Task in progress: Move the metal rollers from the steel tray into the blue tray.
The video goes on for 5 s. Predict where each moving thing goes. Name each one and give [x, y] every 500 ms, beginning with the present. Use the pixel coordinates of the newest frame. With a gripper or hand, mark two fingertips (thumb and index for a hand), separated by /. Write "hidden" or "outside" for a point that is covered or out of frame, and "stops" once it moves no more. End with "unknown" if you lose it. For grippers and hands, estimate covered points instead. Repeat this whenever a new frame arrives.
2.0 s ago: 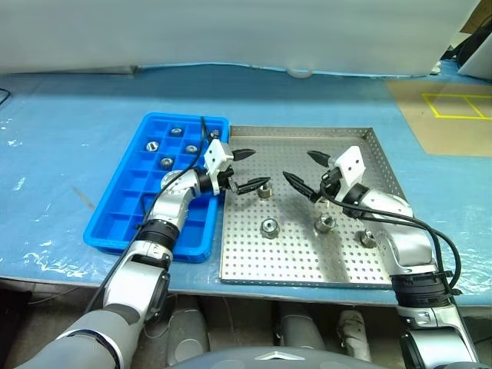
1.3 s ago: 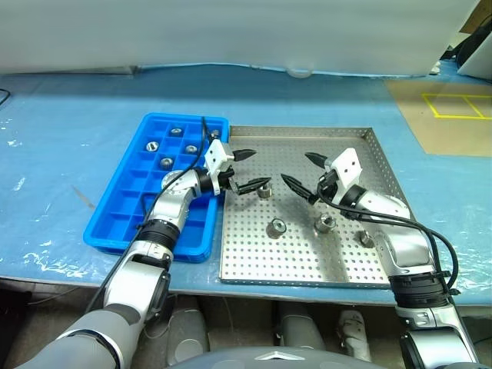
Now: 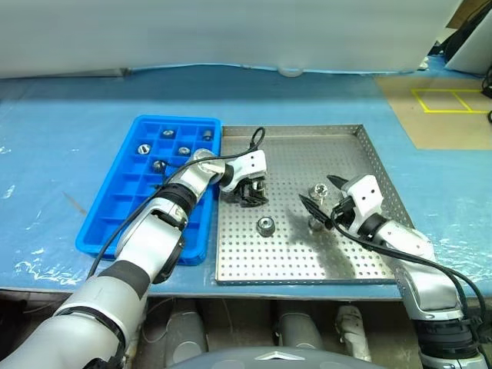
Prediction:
blue compartment tray: [156, 188] [161, 186] [167, 184] [174, 181] [171, 183] [158, 187] [151, 191] [154, 189] [170, 184] [178, 179] [175, 172]
metal roller: [258, 187] [226, 177] [184, 167] [142, 158] [142, 171] [132, 184] [125, 188] [127, 187] [142, 180] [151, 174] [149, 168]
metal roller: [266, 226] [270, 227] [273, 229] [277, 231] [278, 229] [270, 226] [262, 221] [218, 154] [163, 183] [129, 207] [131, 205]
metal roller: [317, 222] [320, 224] [324, 227] [328, 229] [329, 227] [319, 221] [314, 218] [317, 220] hidden hidden hidden
metal roller: hidden hidden hidden [373, 204] hidden [352, 196] [347, 193] hidden hidden [374, 207] [367, 202]
metal roller: hidden hidden hidden hidden hidden [363, 235] [356, 230] [358, 233] [376, 242] [384, 246] [375, 241]
left gripper: [261, 183]/[268, 201] [227, 172]/[235, 185] [183, 162]/[194, 168] [138, 151]/[153, 151] [205, 146]/[223, 161] [276, 178]/[281, 208] [277, 216]/[273, 235] [222, 143]/[236, 151] [163, 170]/[180, 175] [136, 190]/[158, 194] [202, 171]/[220, 187]
right gripper: [327, 176]/[299, 194] [303, 171]/[280, 193] [273, 166]/[255, 191] [244, 160]/[230, 188] [277, 163]/[259, 188] [325, 177]/[302, 197] [340, 176]/[312, 194] [278, 159]/[258, 181] [242, 161]/[229, 189] [230, 166]/[221, 196] [269, 169]/[254, 194]

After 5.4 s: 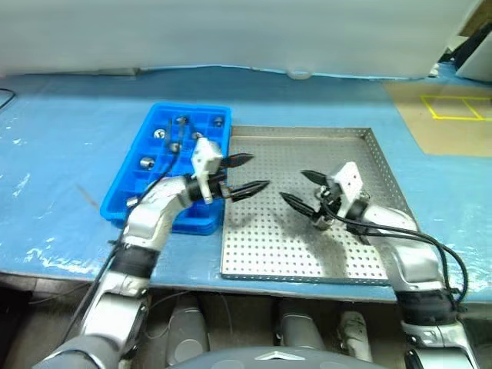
blue compartment tray: [172, 167] [161, 171] [147, 178] [135, 184] [127, 188] [124, 189] [153, 177] [176, 168] stops
metal roller: [147, 163] [137, 169] [121, 178] [109, 184] [101, 188] [97, 191] hidden hidden [146, 168] hidden [150, 166]
metal roller: [133, 203] [123, 211] [109, 222] [98, 230] [91, 236] [88, 238] hidden hidden hidden hidden hidden
metal roller: [324, 222] [317, 220] [307, 215] [300, 212] [294, 221] [288, 177] [218, 166] [163, 162] [158, 179] hidden hidden
metal roller: [324, 193] [317, 191] [305, 187] hidden hidden hidden hidden hidden hidden hidden [329, 194]
metal roller: [361, 198] [351, 194] [338, 188] [327, 184] [321, 181] [317, 181] hidden hidden [362, 199] [364, 200] hidden
metal roller: [367, 237] [360, 232] [350, 224] [341, 218] [335, 214] [332, 214] hidden hidden hidden hidden [374, 239]
left gripper: [254, 156]/[270, 182] [298, 182]/[306, 209] [317, 180]/[329, 208] [319, 198]/[323, 228] [311, 219]/[311, 236] [307, 169]/[313, 180] [225, 156]/[236, 159] [158, 151]/[176, 149] [151, 169]/[170, 167] [153, 163]/[184, 164] [227, 145]/[251, 160]
right gripper: [301, 171]/[280, 193] [354, 186]/[324, 202] [380, 201]/[344, 214] [381, 193]/[344, 207] [379, 192]/[343, 205] [358, 182]/[326, 197] [322, 172]/[296, 190] [293, 165]/[272, 184] [289, 168]/[269, 188] [289, 168]/[270, 188] [309, 162]/[287, 181]
hand on the left: outside outside [487, 221]/[490, 212] [473, 209]/[490, 197] [463, 201]/[481, 188] [458, 194]/[477, 184] stops

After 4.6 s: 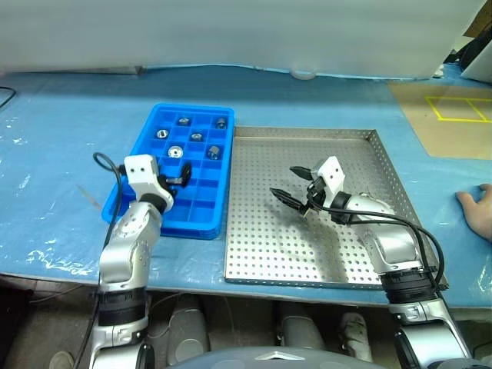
metal roller: hidden hidden [131, 208] [133, 208] hidden hidden hidden hidden hidden [323, 228] [320, 227]
metal roller: hidden hidden [161, 190] hidden hidden [162, 188] hidden [169, 184] [171, 184] hidden hidden
metal roller: hidden [329, 194] [327, 193] hidden hidden [298, 168] [258, 147] [217, 150] [194, 161] hidden hidden
metal roller: [364, 201] hidden hidden hidden hidden hidden hidden [373, 207] [375, 208] hidden hidden
metal roller: hidden [374, 239] [372, 237] hidden hidden hidden hidden hidden [384, 248] hidden hidden
left gripper: [154, 160]/[188, 162] [245, 141]/[267, 159] [301, 167]/[314, 194] outside outside [268, 160]/[284, 184] [210, 141]/[227, 157] [176, 150]/[199, 165] [176, 156]/[201, 173] [211, 147]/[232, 167] [236, 152]/[254, 176]
right gripper: [289, 168]/[270, 188] [314, 160]/[291, 179] [335, 171]/[312, 188] outside outside [304, 163]/[288, 175] [261, 141]/[248, 154] [223, 144]/[212, 158] [219, 151]/[206, 166] [271, 138]/[253, 155] [296, 158]/[279, 175]
hand on the left: [456, 193]/[480, 185] [457, 193]/[480, 185] [451, 189]/[474, 181] [168, 199]/[155, 198] [166, 159]/[146, 158] [244, 69]/[229, 62] [355, 181]/[347, 163] [371, 235]/[365, 218] [423, 247]/[444, 235] [455, 209]/[478, 198] [465, 212]/[482, 192]

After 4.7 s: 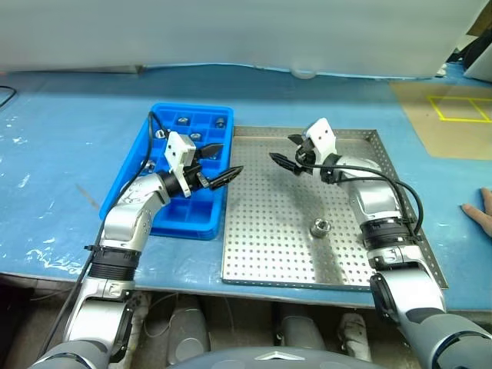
blue compartment tray: [174, 169] [171, 170] [169, 171] [169, 171] [169, 170] [184, 166] [188, 165] [190, 165] [187, 166] [180, 168] [175, 170]
metal roller: [148, 166] [146, 166] [144, 167] [143, 167] [144, 166] [157, 161] [161, 160] [163, 160] [160, 161] [155, 163] [150, 166]
metal roller: [321, 228] [319, 226] [317, 224] [308, 208] [262, 157] [215, 145] [220, 172] [218, 184] [213, 186] [210, 186] [204, 188]
metal roller: hidden hidden [157, 188] [157, 188] hidden [168, 183] [172, 181] [173, 181] [171, 182] [166, 184] [162, 187]
metal roller: hidden hidden hidden [360, 199] hidden [372, 206] [376, 208] [377, 209] [377, 208] hidden [359, 202]
metal roller: hidden hidden hidden hidden hidden [382, 245] [385, 247] [386, 248] [386, 248] hidden [373, 238]
left gripper: [224, 145]/[244, 167] [244, 157]/[261, 182] [264, 169]/[278, 197] [255, 164]/[271, 190] [214, 142]/[238, 160] [157, 148]/[184, 162] [167, 151]/[193, 165] [175, 153]/[201, 168] [196, 160]/[220, 179] [236, 172]/[254, 197] [267, 179]/[279, 207]
right gripper: [288, 137]/[269, 154] [301, 172]/[285, 189] [314, 207]/[301, 225] [302, 199]/[294, 212] [257, 148]/[247, 161] [211, 137]/[202, 151] [213, 163]/[208, 179] [215, 173]/[209, 192] [242, 171]/[232, 191] [308, 167]/[292, 182] [357, 167]/[338, 179]
hand on the left: [462, 206]/[482, 188] [468, 216]/[482, 195] [474, 226]/[482, 202] [473, 226]/[482, 202] [475, 228]/[483, 204] outside outside outside outside [270, 108]/[252, 108] [195, 178]/[185, 179]

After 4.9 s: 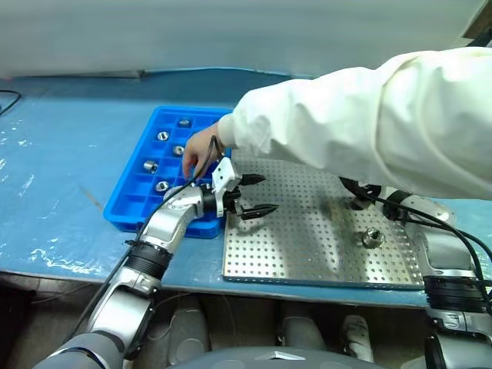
metal roller: [204, 188] hidden hidden hidden [197, 169] hidden hidden hidden hidden [197, 183] hidden
metal roller: hidden hidden hidden hidden [194, 151] hidden hidden [301, 207] [304, 200] stops
metal roller: [360, 201] [356, 203] [352, 204] stops
left gripper: [266, 178]/[278, 206] [269, 183]/[280, 212] stops
right gripper: [357, 165]/[338, 177] [354, 179]/[337, 190] [351, 191]/[336, 200] [350, 190]/[333, 200] [351, 191]/[334, 199] [351, 191]/[333, 198] [348, 190]/[330, 196] [346, 189]/[329, 196] [344, 189]/[326, 195] stops
hand on the left: [196, 177]/[186, 178] [190, 184]/[179, 183] [184, 189]/[173, 186] [181, 183]/[175, 179] [188, 159]/[184, 152] outside outside [315, 219]/[283, 209] outside [200, 163]/[186, 161] [240, 141]/[228, 138]

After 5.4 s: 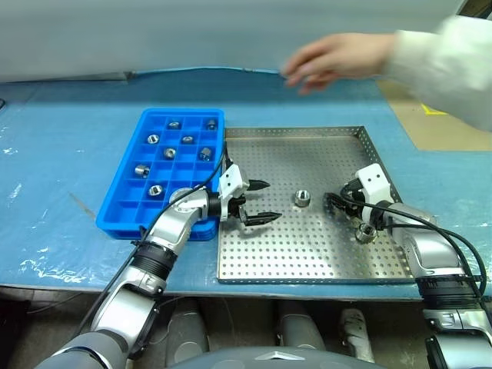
blue compartment tray: [167, 172] [167, 172] [168, 172] [174, 171] [184, 171] [165, 177] [163, 178] [165, 177] [176, 173] [189, 169] [188, 169]
metal roller: [142, 171] [142, 171] [143, 170] [149, 168] [158, 169] [140, 176] [138, 177] [140, 176] [142, 175] hidden hidden
metal roller: hidden hidden hidden hidden hidden [203, 192] [201, 193] [201, 193] hidden [223, 189] [222, 189]
metal roller: [155, 191] [155, 191] [156, 190] [162, 188] [175, 190] [156, 196] [155, 197] [156, 196] [158, 194] hidden hidden
metal roller: [302, 198] [304, 199] [297, 201] [294, 204] [304, 207] [290, 205] [289, 204] [282, 183] [240, 154] [193, 160] [194, 168]
metal roller: [351, 203] [351, 203] [344, 210] [340, 219] [352, 224] [351, 224] [357, 227] [362, 228] [370, 229] hidden hidden
metal roller: [366, 233] [366, 233] [367, 234] [371, 238] [379, 244] [370, 240] [374, 244] [377, 244] [381, 244] hidden hidden
left gripper: [270, 184]/[282, 214] [270, 184]/[282, 214] [271, 184]/[283, 214] [278, 177]/[289, 205] [294, 182]/[301, 211] [309, 194]/[313, 226] [300, 195]/[304, 220] [291, 178]/[298, 191] [243, 146]/[258, 154] [188, 153]/[207, 157] [190, 160]/[208, 166]
right gripper: [342, 188]/[325, 194] [342, 188]/[325, 194] [322, 186]/[304, 197] [322, 187]/[304, 198] [350, 194]/[329, 201] [353, 196]/[331, 202] [352, 194]/[330, 202] [341, 186]/[321, 195] [310, 168]/[293, 180] [287, 166]/[273, 180] [288, 171]/[274, 185]

